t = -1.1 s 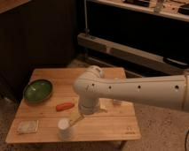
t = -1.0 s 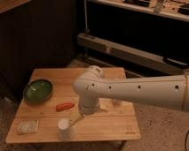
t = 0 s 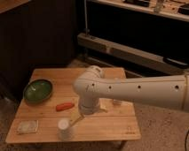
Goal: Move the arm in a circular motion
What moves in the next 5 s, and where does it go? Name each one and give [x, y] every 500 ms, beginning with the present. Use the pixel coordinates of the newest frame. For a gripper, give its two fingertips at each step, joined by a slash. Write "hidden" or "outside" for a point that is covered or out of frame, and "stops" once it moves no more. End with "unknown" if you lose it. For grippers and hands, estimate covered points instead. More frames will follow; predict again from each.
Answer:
robot's right gripper: [101, 113]/[73, 126] [101, 113]/[73, 126] [101, 113]/[73, 126] [101, 113]/[73, 126] [101, 113]/[73, 126] [101, 112]/[73, 126] [93, 104]/[66, 118] [89, 93]/[64, 107] [91, 84]/[68, 95] [104, 82]/[81, 90] [111, 85]/[88, 92]

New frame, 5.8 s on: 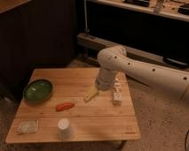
robot's right gripper: [110, 93]/[87, 103] [103, 91]/[81, 103] [102, 89]/[81, 101] [98, 86]/[77, 97] [105, 86]/[84, 96] [110, 88]/[91, 98] [118, 88]/[98, 96] [138, 95]/[116, 101] [148, 113]/[123, 117] [139, 128]/[112, 137] [117, 124]/[89, 138]

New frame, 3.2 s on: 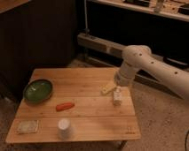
robot's right gripper: [125, 90]/[104, 96] [145, 101]/[122, 105] [145, 121]/[119, 126] [129, 125]/[102, 136] [111, 126]/[83, 143] [96, 119]/[69, 140] [84, 114]/[57, 136] [78, 104]/[53, 123] [86, 97]/[62, 114] [87, 87]/[66, 101] [96, 84]/[75, 94]

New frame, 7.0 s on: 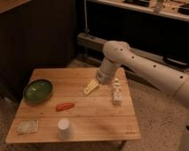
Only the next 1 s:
robot's right gripper: [105, 89]/[86, 98] [99, 94]/[79, 105] [106, 91]/[84, 99]

